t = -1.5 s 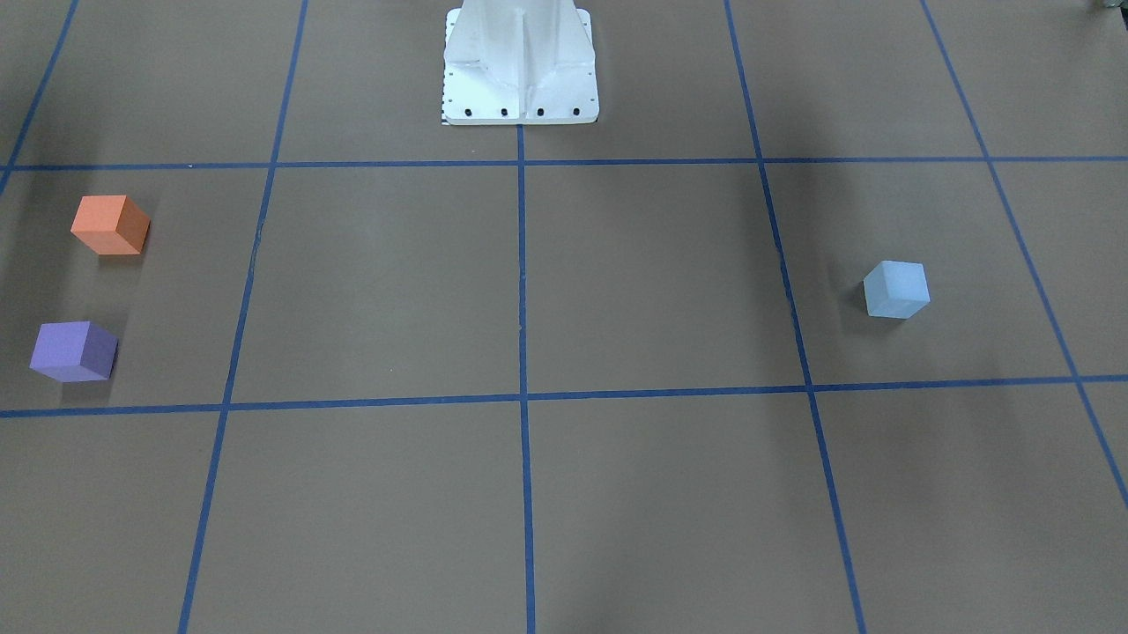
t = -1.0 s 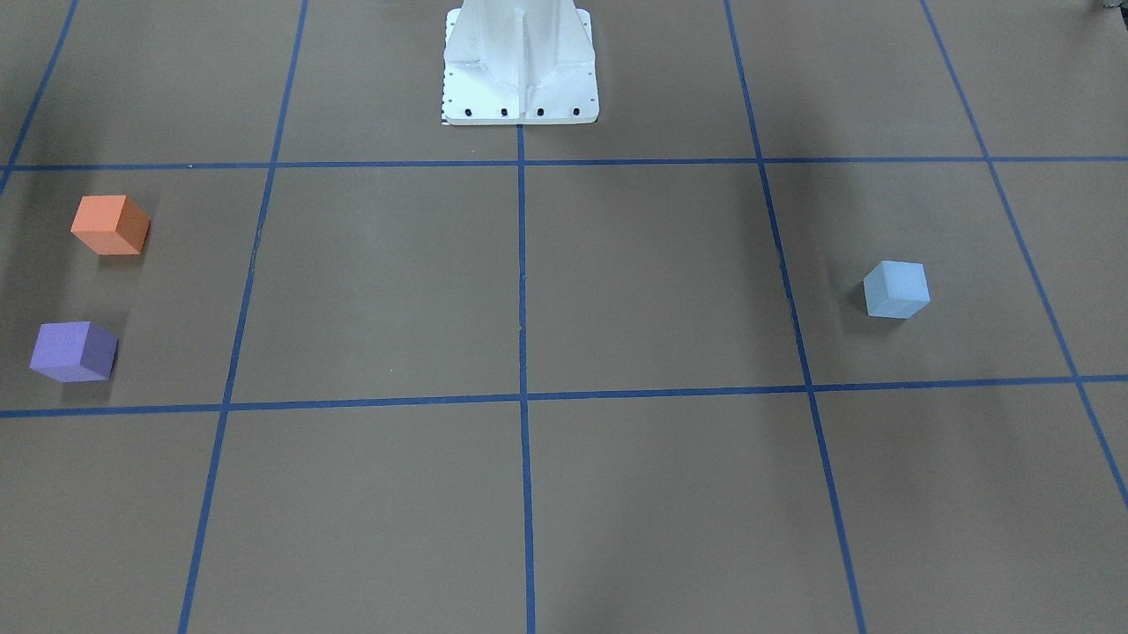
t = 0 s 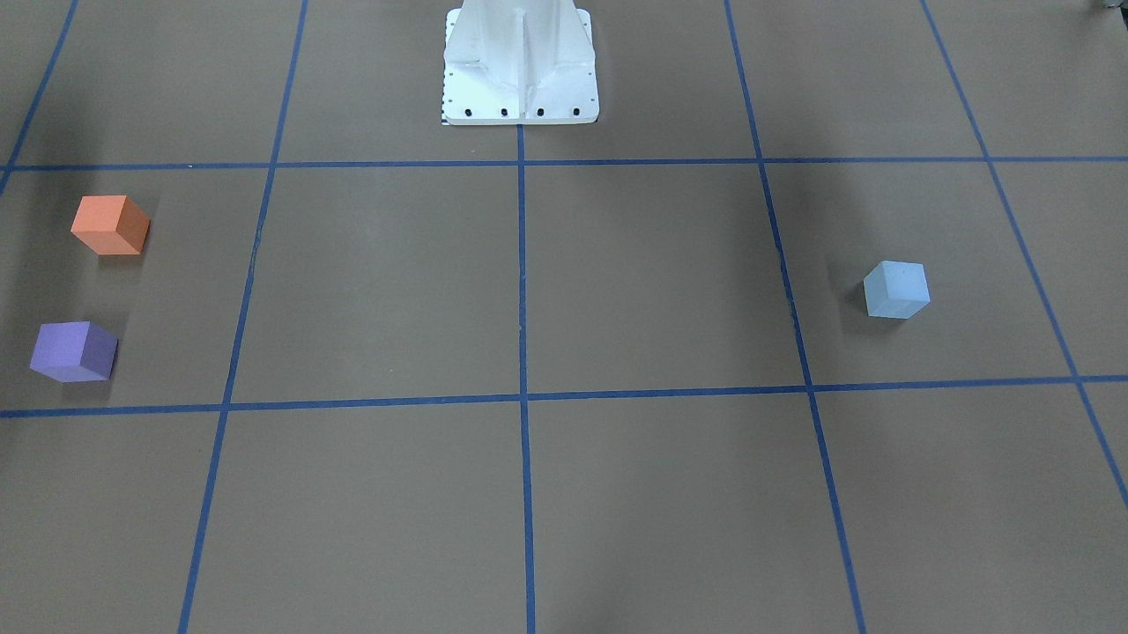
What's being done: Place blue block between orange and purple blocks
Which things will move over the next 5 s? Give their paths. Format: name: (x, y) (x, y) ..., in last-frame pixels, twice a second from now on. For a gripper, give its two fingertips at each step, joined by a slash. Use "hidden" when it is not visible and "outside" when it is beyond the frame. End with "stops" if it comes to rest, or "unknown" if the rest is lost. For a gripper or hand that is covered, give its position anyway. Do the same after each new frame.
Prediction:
light blue block: (895, 289) (895, 289) (895, 289) (895, 289) (895, 289) (894, 290) (892, 290) (853, 299) (666, 297) (551, 296) (539, 292)
robot's left gripper: outside outside/(1111, 247) (1065, 291)/(997, 266) (973, 299)/(909, 287) (945, 294)/(884, 285) (929, 289)/(871, 279) (903, 292)/(867, 284) (824, 301)/(790, 294) (660, 277)/(626, 272) (568, 285)/(535, 283) (565, 283)/(519, 280)

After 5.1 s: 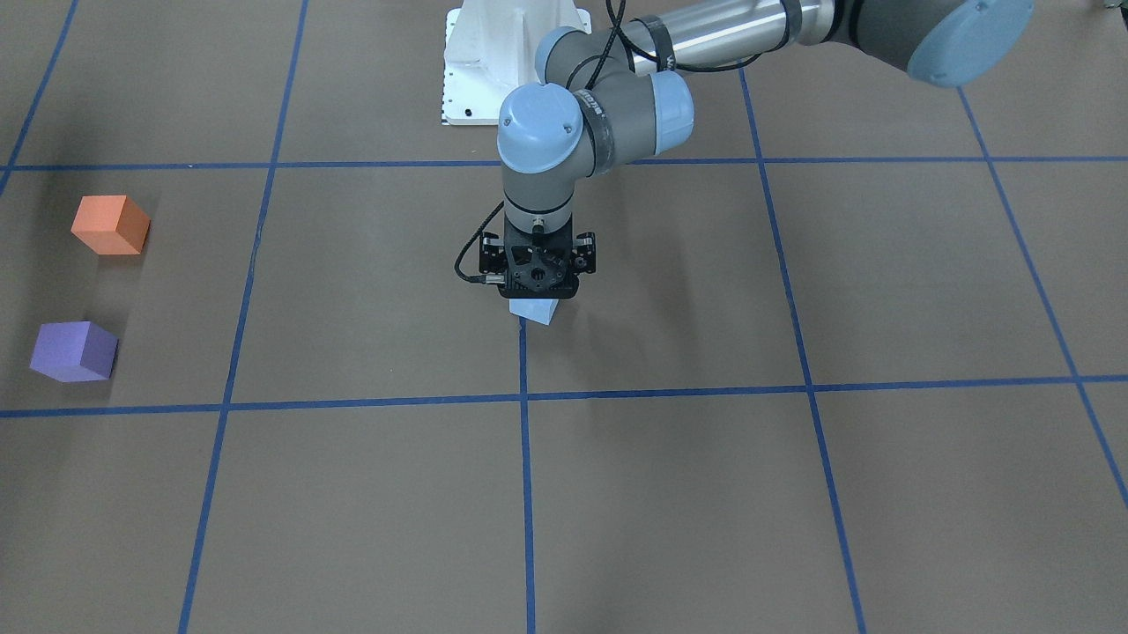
light blue block: (536, 291) (536, 291) (536, 291) (536, 291) (536, 291) (536, 291) (536, 291) (536, 291) (528, 291) (463, 292) (398, 293)
robot's left gripper: (567, 280)/(513, 278) (574, 278)/(509, 275) (696, 305)/(622, 292) (886, 316)/(802, 308) (1028, 323)/(941, 310) outside outside stops
robot's right gripper: outside outside outside (151, 276)/(83, 284) (350, 252)/(277, 249) (482, 252)/(413, 242) (557, 274)/(494, 258) (578, 294)/(520, 276) (571, 296)/(514, 279) (566, 295)/(518, 283) (529, 300)/(494, 295)

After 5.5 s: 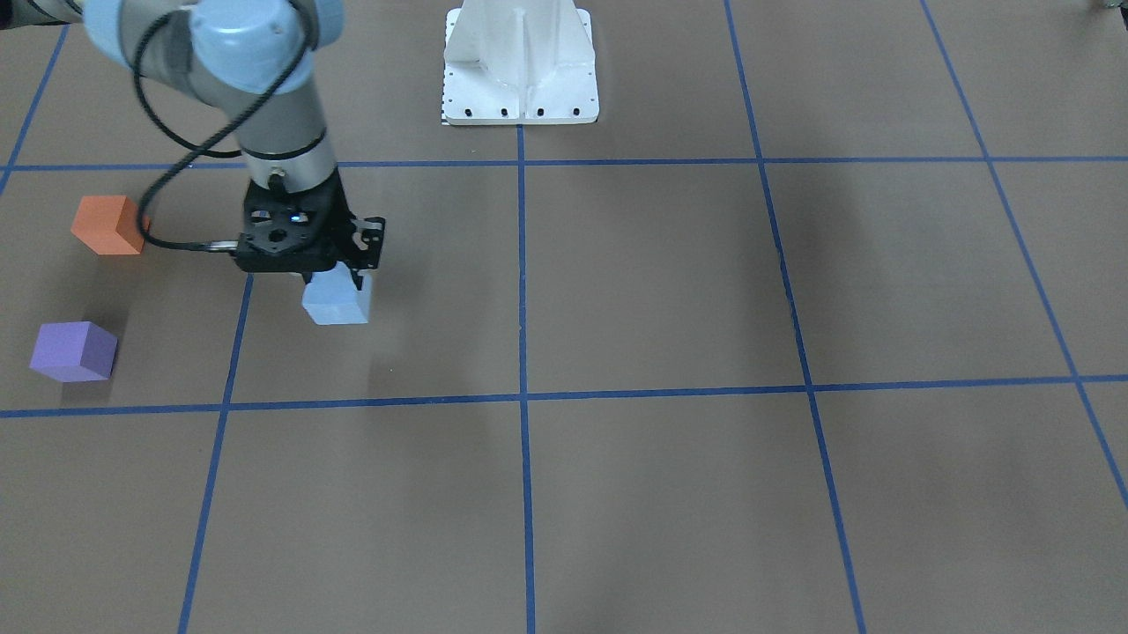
light blue block: (337, 294) (222, 288) (107, 282) (70, 284) (85, 290) (94, 289) stops
robot's right gripper: (374, 287)/(334, 287) (194, 275)/(151, 277) (107, 264)/(69, 268) (98, 275)/(62, 277) (133, 283)/(98, 285) (132, 282)/(93, 283) (141, 278)/(75, 279) (90, 281)/(19, 285) outside outside outside

